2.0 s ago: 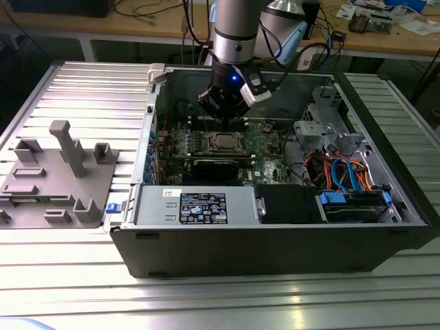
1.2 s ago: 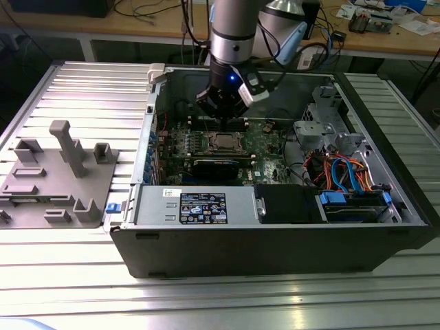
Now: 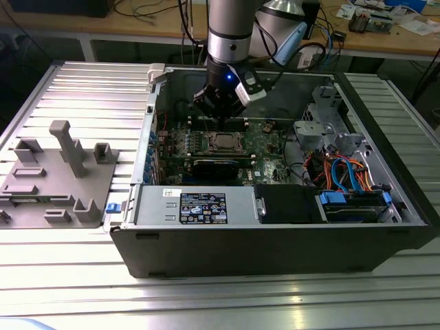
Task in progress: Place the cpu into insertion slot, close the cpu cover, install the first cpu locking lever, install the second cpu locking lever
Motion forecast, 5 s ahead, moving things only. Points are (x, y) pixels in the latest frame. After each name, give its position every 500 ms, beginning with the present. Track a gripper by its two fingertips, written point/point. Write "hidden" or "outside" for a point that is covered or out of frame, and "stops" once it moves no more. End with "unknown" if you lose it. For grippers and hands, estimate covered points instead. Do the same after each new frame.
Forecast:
gripper: (220, 129)/(220, 129) (220, 129)/(219, 129) (219, 129)/(219, 129) (219, 129)/(219, 129) (218, 129)/(218, 129) (217, 129)/(217, 129) (216, 129)/(216, 129) (216, 129)/(215, 129) (215, 129)/(215, 129) (212, 129)/(212, 129) (210, 128)/(210, 128)

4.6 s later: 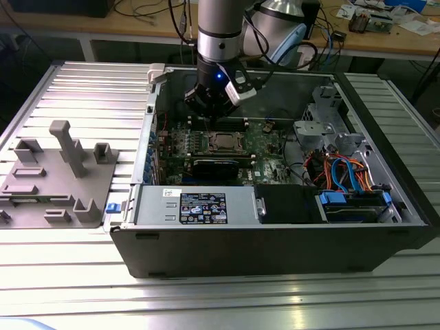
gripper: (212, 128)/(212, 128) (210, 128)/(210, 128) (210, 127)/(209, 127) (209, 126)/(208, 126) (208, 125)/(207, 125) (204, 124)/(203, 124) (200, 123)/(200, 123) (198, 122)/(198, 122) (197, 120)/(196, 120) (196, 118)/(195, 118) (196, 115)/(195, 116)

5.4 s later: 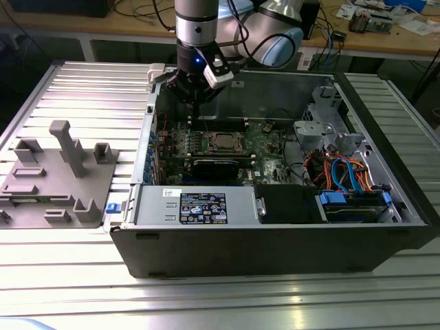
gripper: (196, 115)/(196, 115) (196, 115)/(196, 115) (197, 115)/(196, 115) (198, 115)/(198, 115) (199, 115)/(199, 115) (200, 115)/(200, 115) (201, 115)/(201, 115) (202, 115)/(202, 115) (203, 115)/(203, 115) stops

